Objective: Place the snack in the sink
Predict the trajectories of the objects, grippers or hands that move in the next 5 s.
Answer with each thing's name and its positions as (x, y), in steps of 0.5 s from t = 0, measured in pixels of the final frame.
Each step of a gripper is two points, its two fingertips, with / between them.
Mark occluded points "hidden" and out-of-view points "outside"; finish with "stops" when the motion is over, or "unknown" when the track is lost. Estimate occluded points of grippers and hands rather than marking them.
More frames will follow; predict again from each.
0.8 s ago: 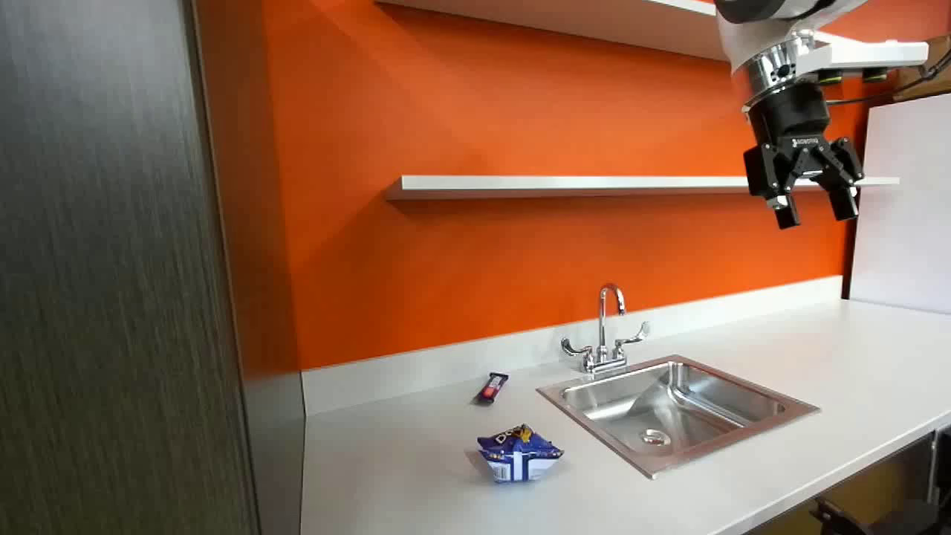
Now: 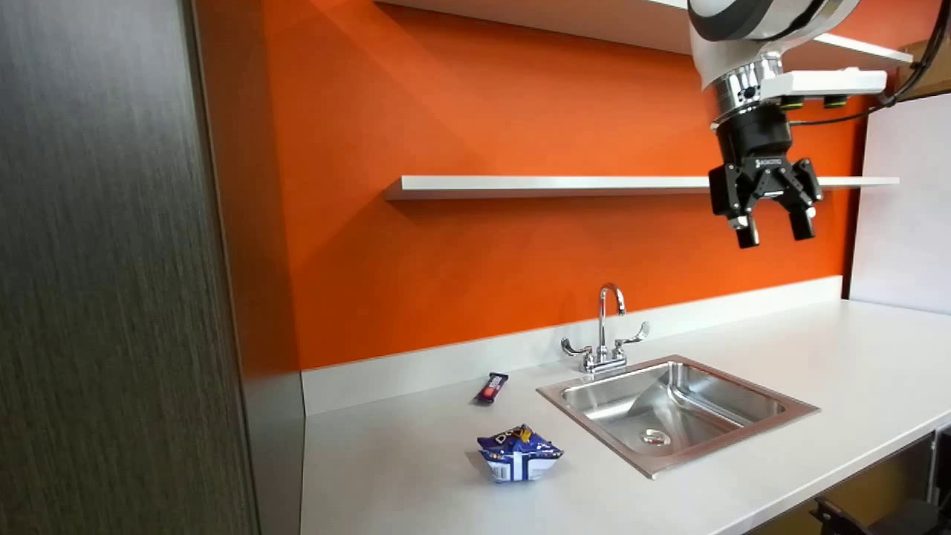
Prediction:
gripper: (801, 240)/(753, 247) (714, 285)/(663, 296) (648, 336)/(597, 351) (609, 372)/(560, 387) (581, 387)/(533, 401) (561, 400)/(515, 415) (557, 411)/(511, 426) (558, 416)/(513, 431) (558, 420)/(515, 435) (549, 433)/(530, 440) (544, 439)/(543, 440)

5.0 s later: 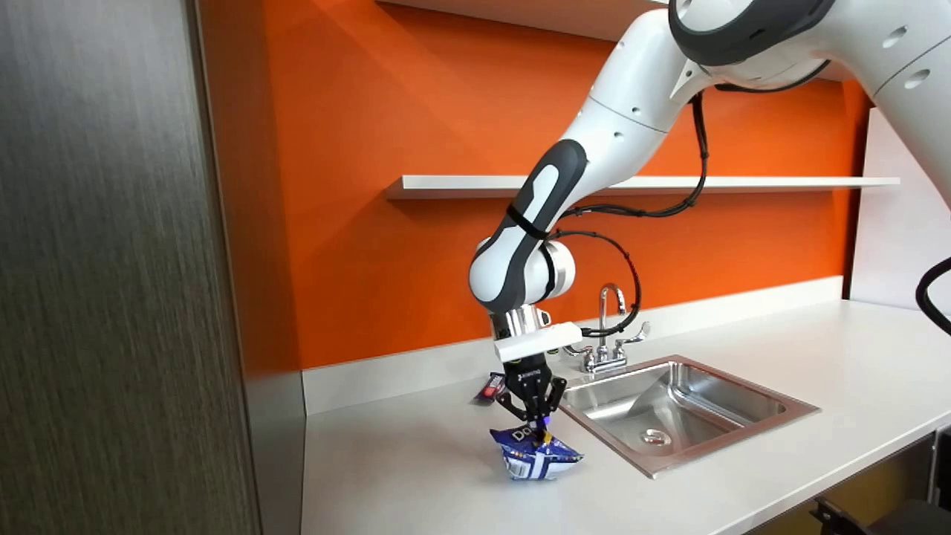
blue Doritos chip bag: (535, 453) (536, 424) (556, 386) (602, 368) (634, 383) (662, 399) (658, 422) (656, 435) (656, 446) stops
gripper: (544, 439)/(543, 440) (546, 413)/(545, 413) (560, 371)/(559, 371) (612, 356)/(612, 356) (664, 360)/(663, 360) (671, 389)/(671, 389) (667, 413)/(667, 414) (664, 427)/(664, 427) (671, 436)/(664, 438) (680, 417)/(648, 422) (701, 409)/(657, 417)

